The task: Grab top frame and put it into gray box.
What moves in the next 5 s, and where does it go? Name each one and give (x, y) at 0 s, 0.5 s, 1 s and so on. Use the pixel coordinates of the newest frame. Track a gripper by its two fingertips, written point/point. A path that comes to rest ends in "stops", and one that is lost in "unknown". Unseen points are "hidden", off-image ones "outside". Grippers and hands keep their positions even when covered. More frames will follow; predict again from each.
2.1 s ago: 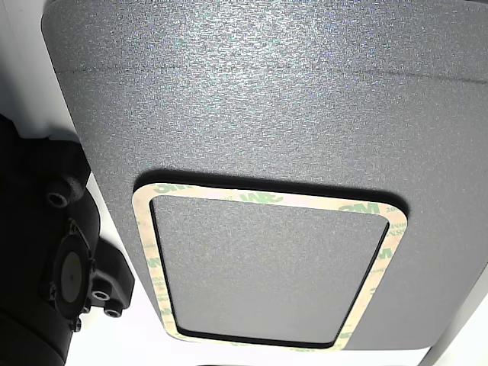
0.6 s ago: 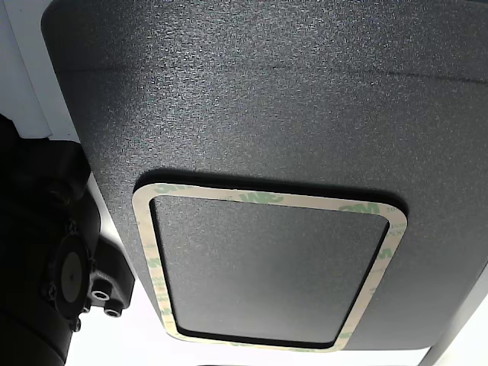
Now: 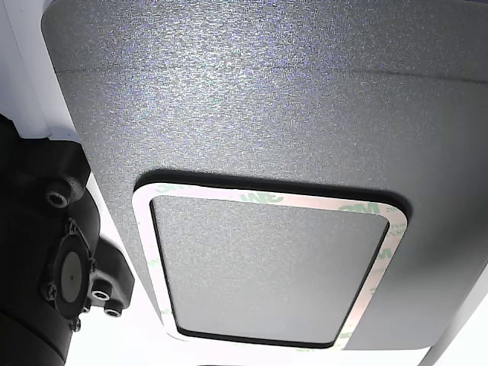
black gripper: outside outside (364, 290)/(434, 307) (366, 278)/(424, 292) (367, 266)/(415, 278) (368, 256)/(406, 266) (367, 248)/(401, 257) (368, 239)/(397, 248) outside outside outside

